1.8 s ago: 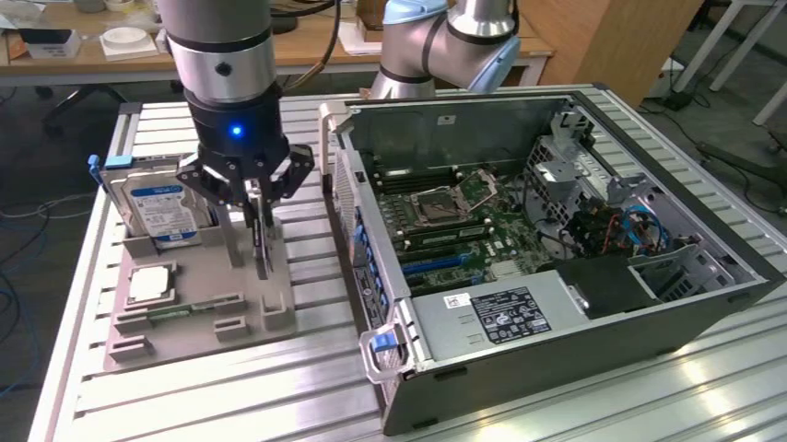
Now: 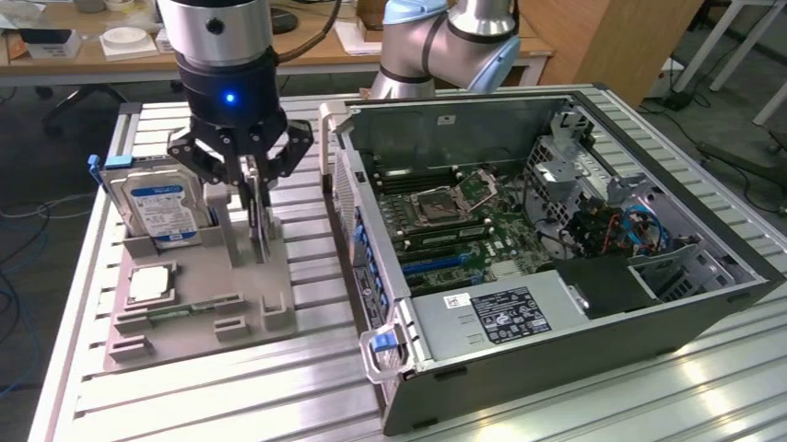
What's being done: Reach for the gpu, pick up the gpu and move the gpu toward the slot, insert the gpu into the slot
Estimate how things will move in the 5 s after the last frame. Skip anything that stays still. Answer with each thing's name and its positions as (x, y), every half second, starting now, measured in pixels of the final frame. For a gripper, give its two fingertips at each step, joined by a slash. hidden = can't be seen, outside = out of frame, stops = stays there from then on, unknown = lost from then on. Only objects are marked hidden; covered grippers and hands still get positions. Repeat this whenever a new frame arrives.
graphics card: (258, 217) (257, 210) (256, 203) (255, 196) (254, 190) (252, 182) (251, 174) (249, 165) (247, 157) (247, 152) (251, 151)
gripper: (265, 203)/(250, 205) (264, 197)/(249, 199) (263, 191)/(248, 193) (262, 186)/(246, 187) (261, 180)/(245, 182) (260, 174)/(244, 175) (258, 167)/(242, 168) (257, 161)/(241, 162) (256, 154)/(239, 156) stops

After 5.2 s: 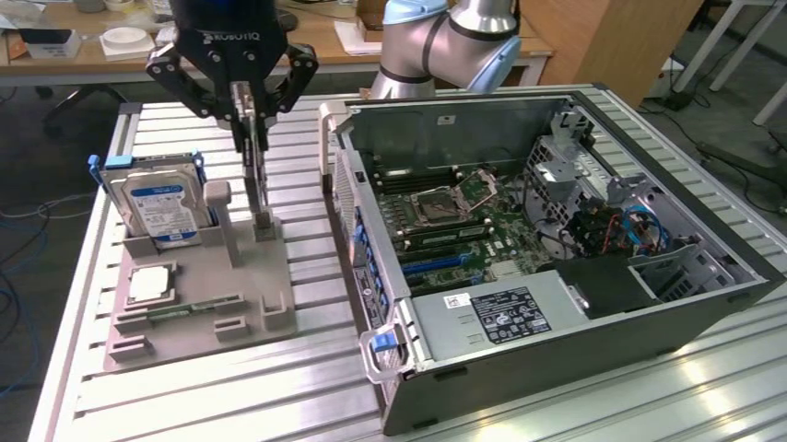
graphics card: (253, 151) (259, 149) (266, 147) (272, 143) (281, 141) (291, 139) (301, 138) (311, 136) (320, 136) (330, 135) (338, 135)
gripper: (262, 150)/(245, 152) (270, 149)/(254, 151) (276, 149)/(259, 150) (281, 145)/(264, 147) (285, 142)/(269, 143) (296, 140)/(280, 142) (306, 139)/(289, 140) (314, 138)/(298, 139) (323, 137)/(307, 138) (332, 136)/(317, 137) (341, 135)/(326, 136)

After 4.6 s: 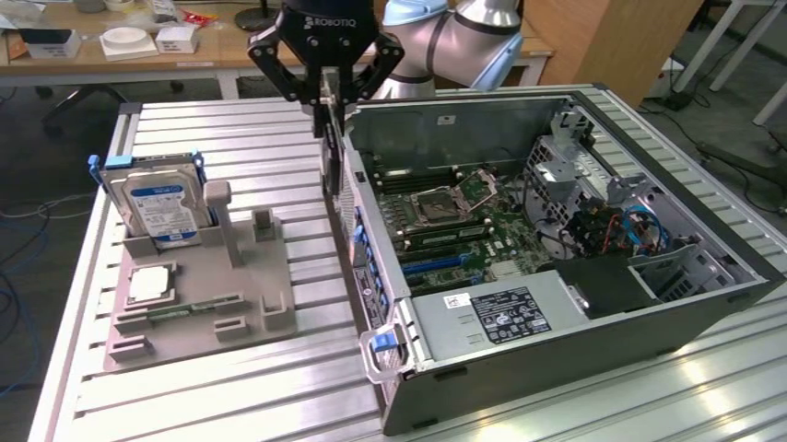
graphics card: (332, 135) (340, 135) (347, 134) (355, 134) (364, 134) (374, 133) (383, 133) (393, 132) (404, 132) (415, 132) (426, 132)
gripper: (334, 136)/(319, 137) (343, 135)/(327, 136) (350, 134)/(334, 135) (356, 134)/(341, 135) (363, 133)/(347, 134) (371, 132)/(356, 133) (381, 131)/(366, 132) (393, 129)/(379, 129) (403, 128)/(389, 129) (413, 128)/(399, 128) (424, 127)/(410, 128)

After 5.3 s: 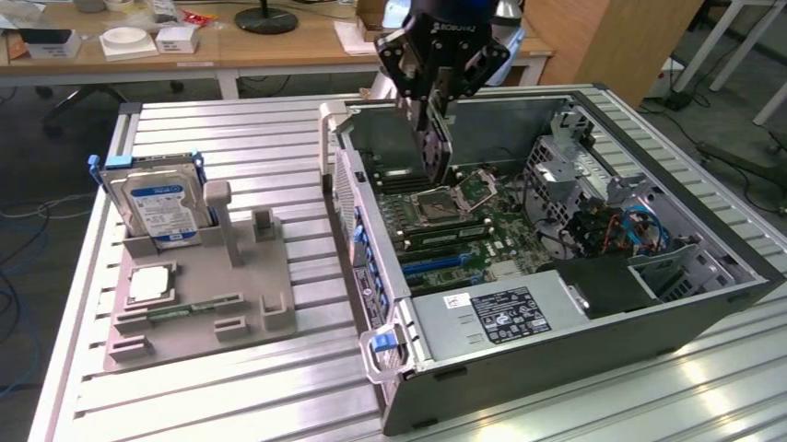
graphics card: (433, 131) (450, 131) (463, 131) (471, 131) (478, 131) (485, 130) (491, 129) (498, 129) (504, 128) stops
gripper: (430, 127)/(417, 127) (440, 126)/(427, 127) (462, 125)/(448, 125) (469, 124)/(456, 125) (476, 124)/(464, 125) (484, 124)/(471, 124) (491, 124)/(478, 124) (498, 123)/(486, 124) (507, 123)/(494, 123) stops

